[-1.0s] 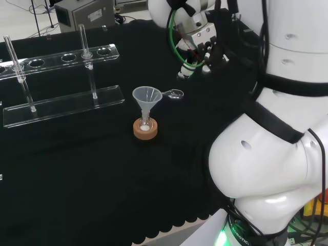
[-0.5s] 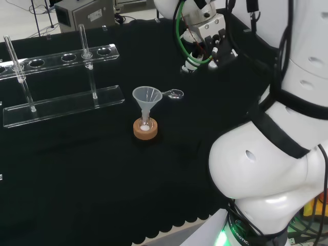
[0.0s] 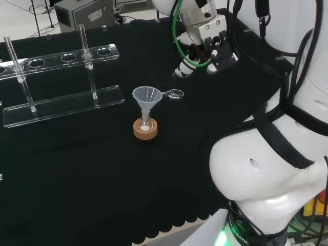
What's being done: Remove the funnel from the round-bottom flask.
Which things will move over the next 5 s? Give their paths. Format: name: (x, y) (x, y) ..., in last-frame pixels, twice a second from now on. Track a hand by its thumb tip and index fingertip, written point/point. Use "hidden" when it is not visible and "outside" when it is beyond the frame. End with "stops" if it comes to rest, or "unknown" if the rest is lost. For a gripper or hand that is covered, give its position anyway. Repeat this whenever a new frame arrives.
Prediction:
translucent plastic funnel: (147, 100) (147, 100) (147, 100) (147, 100) (147, 100) (147, 100) (146, 100) (145, 98) (144, 95) (144, 88) (146, 79)
five-fingered robot hand: (176, 75)/(176, 45) (165, 82)/(165, 51) (156, 90)/(154, 60) (147, 98)/(144, 69) (145, 102)/(140, 73) (146, 106)/(140, 77) (146, 109)/(140, 82) (146, 108)/(140, 83) (146, 105)/(140, 82) (147, 99)/(142, 76) (149, 91)/(143, 68)

